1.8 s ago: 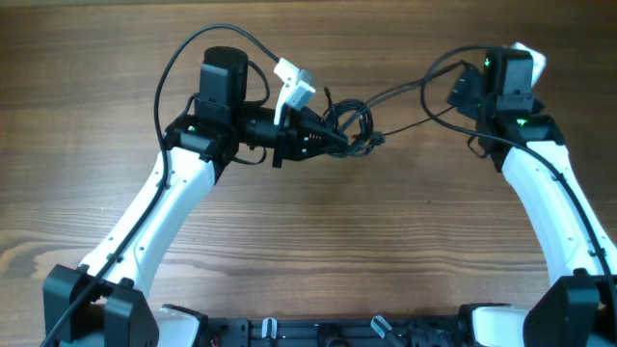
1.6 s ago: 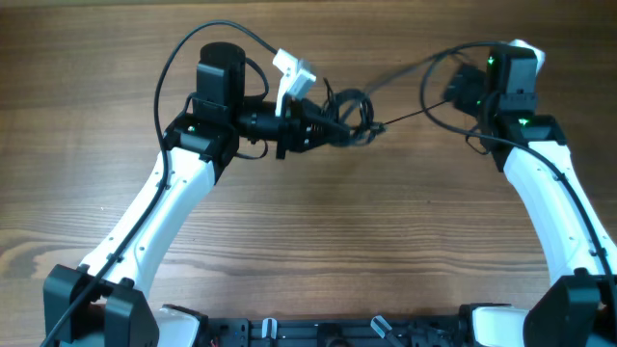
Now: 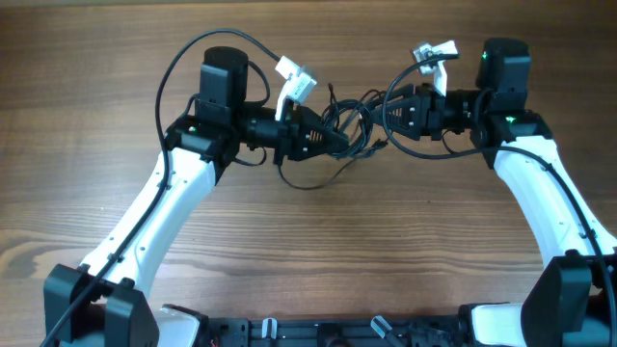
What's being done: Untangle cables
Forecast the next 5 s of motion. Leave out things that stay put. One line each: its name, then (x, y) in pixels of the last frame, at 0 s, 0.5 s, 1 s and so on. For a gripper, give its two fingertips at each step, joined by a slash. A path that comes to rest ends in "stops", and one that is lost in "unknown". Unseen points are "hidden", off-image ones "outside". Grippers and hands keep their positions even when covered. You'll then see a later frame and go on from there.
black cable with silver plug: (339, 145) (337, 144) (339, 144) (352, 136) (357, 131) (334, 133) (342, 152) (335, 159) (331, 165) (325, 167) (313, 152)
thin black cable: (353, 123) (351, 120) (355, 122) (363, 98) (360, 85) (322, 87) (342, 123) (333, 127) (335, 129) (334, 126) (325, 111)
black USB cable: (349, 124) (347, 122) (351, 124) (359, 98) (357, 85) (317, 88) (339, 124) (331, 127) (331, 126) (329, 121) (319, 107)
robot's left gripper: (348, 142)/(348, 143) (345, 135)/(345, 135) (350, 136)/(350, 137) (333, 115)/(356, 126) (330, 101)/(342, 80) (296, 75)/(297, 74) (336, 103)/(336, 103) (310, 93)/(310, 93) (344, 119)/(344, 119) (300, 93)/(300, 94) (294, 85)/(294, 85)
robot's right gripper: (369, 117)/(367, 109) (369, 117)/(365, 108) (368, 119)/(363, 108) (371, 73)/(372, 74) (361, 68)/(362, 69) (366, 98)/(390, 114) (357, 111)/(378, 95) (363, 128)/(387, 109) (353, 126)/(354, 121) (369, 120)/(369, 119) (382, 99)/(408, 99)

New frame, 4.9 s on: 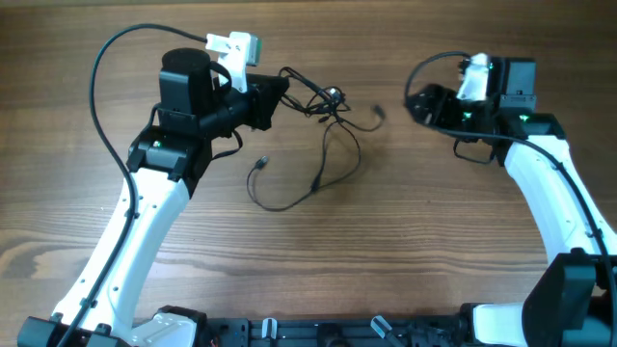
black cable with silver plug: (310, 150) (321, 157) (344, 164) (386, 173) (374, 172) (348, 169) (352, 168) (349, 167) (333, 166) (353, 141) (373, 117)
thin black cable: (321, 110) (343, 113) (379, 122) (436, 138) (406, 141) (338, 147) (350, 144) (350, 138) (344, 122) (360, 112) (376, 101)
black USB cable: (315, 106) (334, 108) (372, 118) (440, 137) (406, 139) (330, 142) (345, 139) (345, 133) (340, 116) (348, 110) (356, 104)
robot's left gripper: (286, 82)/(286, 82) (315, 92)/(315, 92) (280, 72)/(280, 72) (275, 85)/(318, 94) (263, 86)/(309, 91) (245, 114)/(280, 95) (318, 153)/(329, 131) (319, 119)/(319, 119) (338, 98)/(338, 98) (352, 80)/(352, 80) (306, 72)/(306, 73)
robot's right gripper: (400, 102)/(431, 113) (355, 124)/(357, 122) (439, 109)/(452, 116) (429, 82)/(462, 96) (377, 98)/(393, 103) (347, 96)/(380, 101) (396, 103)/(437, 117) (394, 108)/(434, 122) (366, 111)/(387, 104) (367, 100)/(394, 101) (426, 88)/(426, 88)

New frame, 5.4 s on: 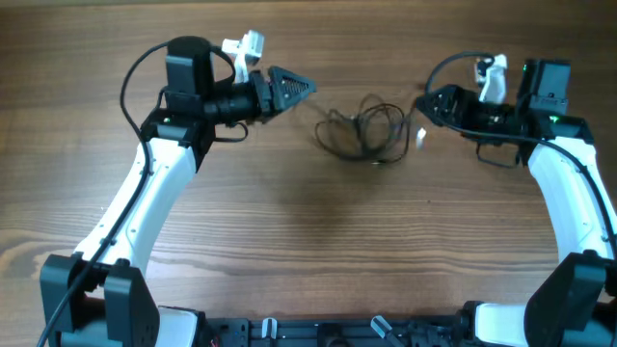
black cable with silver plug: (374, 133) (381, 138) (372, 138) (344, 131) (327, 144) (340, 137) (367, 115) (361, 119) (369, 119) (396, 112) (567, 101)
thin black cable: (370, 131) (376, 135) (364, 138) (328, 133) (320, 133) (341, 135) (385, 133) (385, 134) (383, 139) (366, 150) (359, 127)
black USB cable: (357, 134) (355, 134) (347, 136) (317, 131) (312, 128) (332, 126) (380, 129) (380, 131) (377, 138) (358, 158) (309, 144)
robot's left gripper: (300, 95)/(314, 86) (298, 119)/(325, 108) (325, 138)/(341, 133) (253, 140)/(253, 140) (306, 96)/(306, 96) (263, 78)/(263, 78) (204, 68)/(206, 67) (226, 91)/(254, 79) (284, 133)/(321, 118) (353, 154)/(380, 143) (261, 150)/(285, 130)
robot's right gripper: (418, 103)/(447, 117) (384, 98)/(413, 104) (338, 88)/(338, 88) (511, 76)/(512, 77) (358, 105)/(384, 114) (369, 121)/(370, 121) (435, 102)/(437, 103) (362, 131)/(404, 118) (356, 96)/(356, 96) (407, 51)/(408, 51) outside

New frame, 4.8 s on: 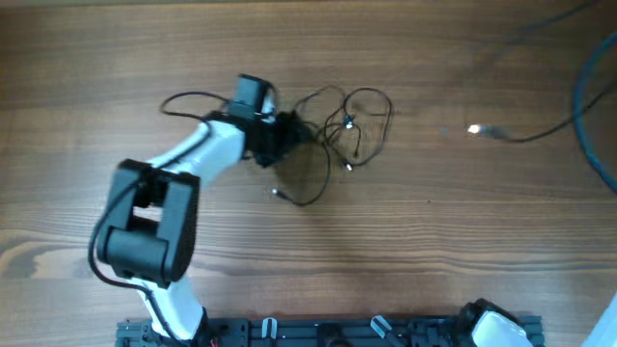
black cable with silver plug: (567, 101) hidden (607, 172) (607, 87) (614, 132) (614, 132) (614, 132) (614, 132) (614, 132) (614, 132) hidden
thin black cable: (359, 127) (359, 128) (359, 128) (359, 128) (359, 128) (359, 128) (359, 128) (358, 128) (356, 129) (355, 121) (411, 127)
black USB cable: (309, 145) (308, 143) (308, 143) (308, 143) (308, 143) (305, 143) (303, 143) (302, 143) (302, 143) (298, 137) (253, 142)
robot's left gripper: (290, 153)/(316, 136) (259, 152)/(284, 133) (259, 152)/(284, 133) (259, 152)/(282, 133) (259, 153)/(285, 134) (275, 155)/(307, 136) (265, 147)/(298, 126) (249, 133)/(277, 105) (263, 130)/(289, 98) (259, 123)/(263, 117) (132, 119)/(132, 119)
robot's right gripper: outside outside outside outside outside outside (432, 63)/(462, 81) (338, 118)/(349, 125) (349, 106)/(382, 137) (339, 131)/(340, 132) (555, 70)/(555, 71)

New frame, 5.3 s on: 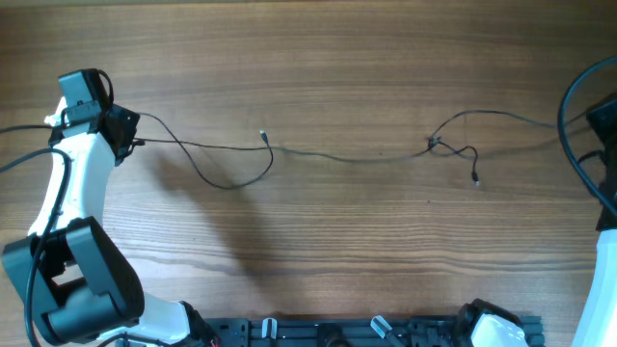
thin black cable: (468, 141) (471, 138) (501, 103) (542, 80) (568, 65) stops
black USB cable: (212, 154) (253, 182) (290, 196) (295, 198) (298, 193) (299, 177) (301, 166) (369, 122) (438, 78) (470, 65) (474, 91)
robot's left gripper: (121, 134)/(121, 134) (194, 105)/(195, 105) (271, 108)/(271, 108) (270, 109)/(270, 109) (270, 109)/(270, 109) (270, 72)/(270, 72) (242, 54)/(242, 54) (223, 115)/(227, 91) (218, 140)/(235, 98) (233, 141)/(254, 102) (232, 142)/(253, 102)
robot's right gripper: outside (596, 61)/(597, 61) outside outside (538, 60)/(576, 68) (392, 63)/(423, 66) (256, 119)/(283, 105) (332, 83)/(333, 83) outside (455, 58)/(488, 66) (523, 12)/(585, 29)

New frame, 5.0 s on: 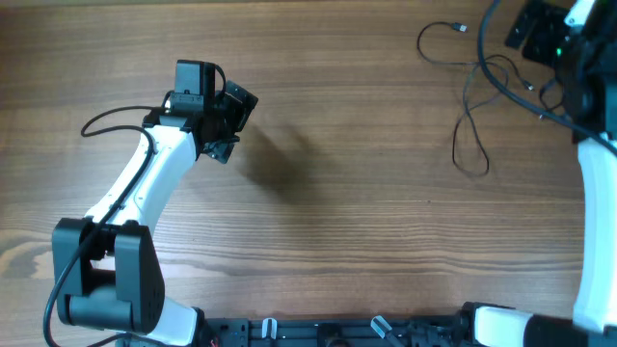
black USB cable: (474, 91) (474, 90) (472, 86) (470, 79) (466, 70) (465, 73) (464, 76) (456, 85) (440, 104) (425, 111) (416, 113)
robot's right gripper: (523, 12)/(585, 29) (464, 156)/(479, 196) (463, 108)/(463, 110) (486, 145)/(490, 190) (453, 94)/(453, 95) (548, 104)/(548, 105) (487, 23)/(487, 23) (414, 70)/(440, 62) (418, 86)/(461, 89) (415, 27)/(416, 40) (420, 59)/(403, 104)

